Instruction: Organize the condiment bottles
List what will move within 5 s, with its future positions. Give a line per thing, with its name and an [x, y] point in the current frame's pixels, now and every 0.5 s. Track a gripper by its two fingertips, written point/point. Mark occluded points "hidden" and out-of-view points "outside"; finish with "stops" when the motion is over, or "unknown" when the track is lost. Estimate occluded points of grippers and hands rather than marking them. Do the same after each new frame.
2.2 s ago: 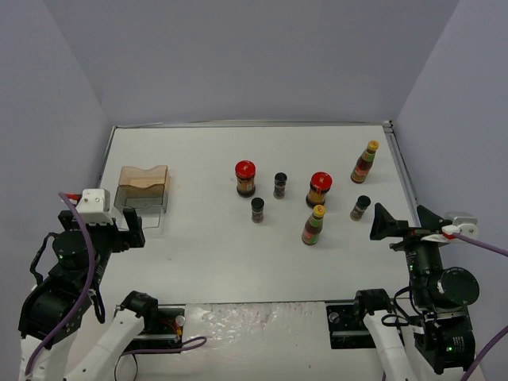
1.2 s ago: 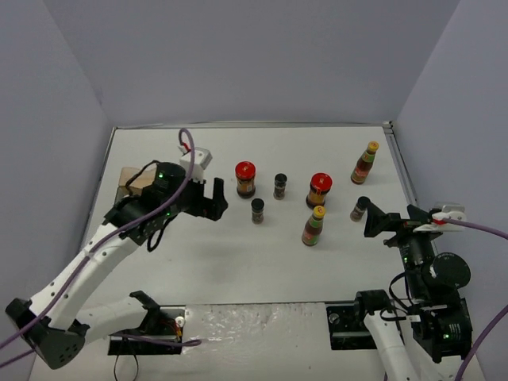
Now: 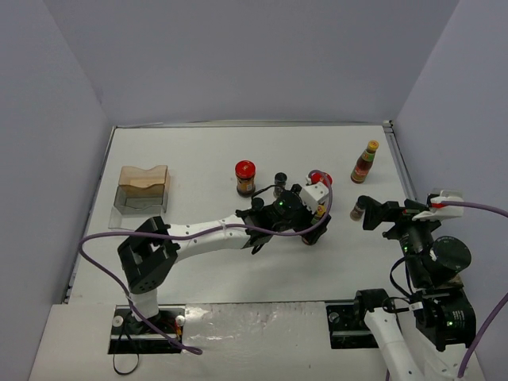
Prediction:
yellow-capped sauce bottle: [314, 225] [314, 225] [314, 225] [267, 194] [164, 151] [127, 157] [125, 152] [128, 162] [131, 170] [131, 170] hidden
robot's left gripper: [311, 211]/[328, 229] [319, 213]/[329, 225] [320, 216]/[326, 223] [279, 172]/[288, 180] [152, 135]/[163, 135] [115, 145]/[125, 143] [119, 144]/[128, 141] [126, 160]/[134, 157] [115, 158]/[139, 151] [115, 154]/[144, 145] [161, 194]/[190, 199]
robot's right gripper: [369, 197]/[404, 199] [369, 199]/[404, 201] [370, 199]/[405, 201] [371, 198]/[406, 199] [363, 196]/[397, 196] [350, 197]/[382, 195] [346, 198]/[377, 196] [346, 200]/[377, 198] [347, 199]/[379, 198] [357, 170]/[388, 179] [353, 152]/[379, 160]

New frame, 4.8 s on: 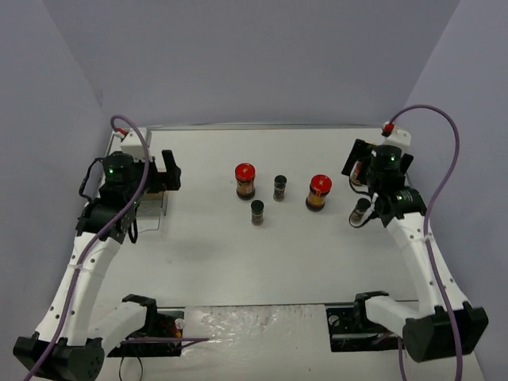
yellow-capped sauce bottle: [364, 163] [364, 163] [364, 163] [364, 163] [357, 158] [323, 139] [271, 172] [221, 203] [215, 206] [215, 208] [217, 210]
robot's left gripper: [148, 167]/[178, 167] [161, 197]/[190, 203] [162, 198]/[191, 204] [163, 198]/[192, 205] [164, 199]/[192, 205] [162, 198]/[191, 204] [148, 197]/[179, 200] [140, 197]/[172, 199] [144, 197]/[175, 200] [153, 197]/[183, 201] [169, 194]/[197, 202]
robot's right gripper: [353, 160]/[383, 169] [353, 148]/[379, 155] [358, 153]/[380, 157] [362, 156]/[372, 157] [359, 153]/[369, 154] [323, 128]/[334, 124] [240, 180]/[247, 171] [215, 201]/[221, 193] [207, 201]/[213, 192] [208, 209]/[215, 199] [213, 211]/[228, 186]

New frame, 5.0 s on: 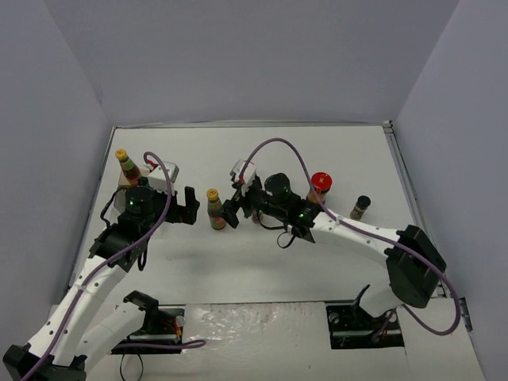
yellow-capped sauce bottle: [217, 210] [217, 210] [217, 209] [214, 205] [190, 181] [161, 165] [149, 158] [152, 162] [154, 169] stops
robot's left gripper: [171, 195]/[199, 202] [191, 192]/[217, 198] [198, 194]/[225, 199] [208, 195]/[225, 198] [198, 182]/[207, 183] [148, 148]/[157, 146] [141, 145]/[150, 144] [147, 147]/[155, 146] [142, 152]/[163, 148] [133, 143]/[162, 137] [197, 151]/[223, 155]
robot's right gripper: [215, 211]/[231, 187] [269, 209]/[292, 184] [285, 219]/[309, 197] [292, 221]/[316, 200] [292, 221]/[317, 201] [292, 221]/[316, 201] [292, 221]/[317, 202] [290, 221]/[315, 202] [289, 224]/[313, 206] stops

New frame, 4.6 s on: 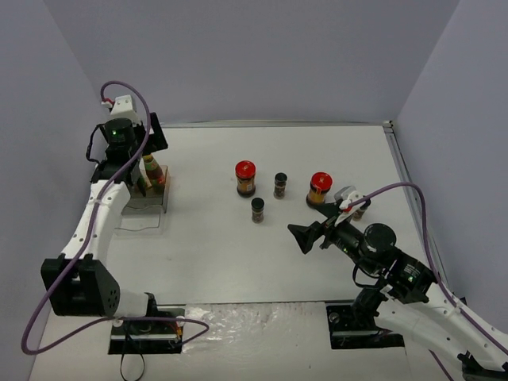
red-lidded jar: [245, 179] [245, 179] [245, 179] [245, 178] [227, 178] [173, 179] [132, 186] [129, 187] [126, 188] stops
robot's left gripper: [135, 139]/[164, 134] [205, 155]/[231, 160] [240, 170]/[263, 179] [236, 169]/[260, 176] [239, 172]/[255, 176] [184, 173]/[202, 174] [118, 185]/[136, 179] [110, 179]/[128, 173] [116, 186]/[133, 180] [117, 188]/[134, 182] [108, 189]/[134, 177]
robot's right gripper: [289, 225]/[313, 207] [292, 226]/[316, 209] [295, 228]/[319, 211] [298, 230]/[321, 213] [298, 230]/[322, 213] [298, 229]/[322, 212] [291, 228]/[315, 209] [293, 230]/[316, 209] [292, 231]/[314, 211] [291, 231]/[314, 212] [291, 204]/[321, 196]

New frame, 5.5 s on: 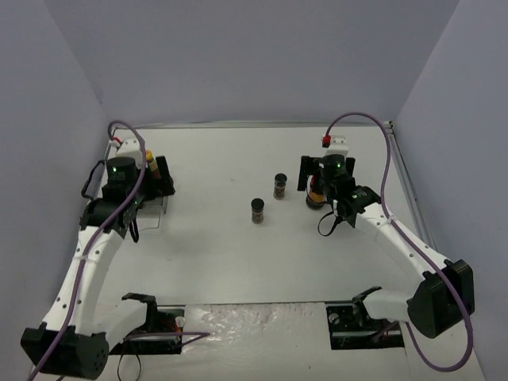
red-lidded jar: [318, 190] [318, 190] [318, 190] [318, 190] [320, 193] [275, 181] [240, 188] [220, 195] stops
robot's left gripper: [140, 184]/[169, 180] [159, 202]/[187, 205] [156, 202]/[185, 205] [156, 202]/[185, 205] [157, 202]/[185, 205] [152, 202]/[182, 204] [139, 203]/[170, 203] [141, 203]/[172, 203] [153, 202]/[182, 203] [168, 181]/[196, 184] [208, 183]/[233, 190]
robot's right gripper: [304, 177]/[333, 178] [306, 180]/[332, 181] [308, 188]/[327, 189] [308, 187]/[327, 187] [311, 190]/[328, 189] [270, 182]/[287, 173] [220, 186]/[233, 175] [212, 198]/[223, 186] [206, 199]/[223, 180] [242, 189]/[265, 170] [295, 201]/[324, 189]

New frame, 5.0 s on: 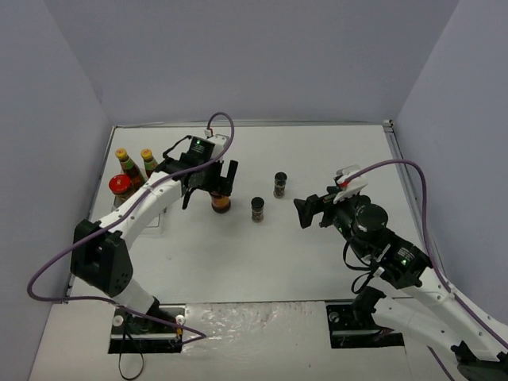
red-lidded jar: [220, 195] [218, 196] [202, 193] [144, 175] [144, 179] [148, 188] stops
robot's left gripper: [208, 183]/[233, 190] [211, 192]/[230, 197] [199, 193]/[216, 197] [135, 176]/[154, 173] [137, 178]/[155, 174] [144, 191]/[161, 187] [138, 188]/[164, 182] [179, 174]/[207, 176] [240, 197]/[264, 206] [248, 197]/[268, 203] [254, 203]/[263, 206]
robot's right gripper: [295, 201]/[324, 189] [299, 212]/[328, 202] [298, 213]/[327, 203] [297, 215]/[325, 205] [298, 219]/[326, 208] [297, 221]/[325, 210] [297, 221]/[324, 211] [300, 221]/[327, 210] [304, 221]/[331, 211] [308, 224]/[335, 214] [309, 224]/[336, 214]

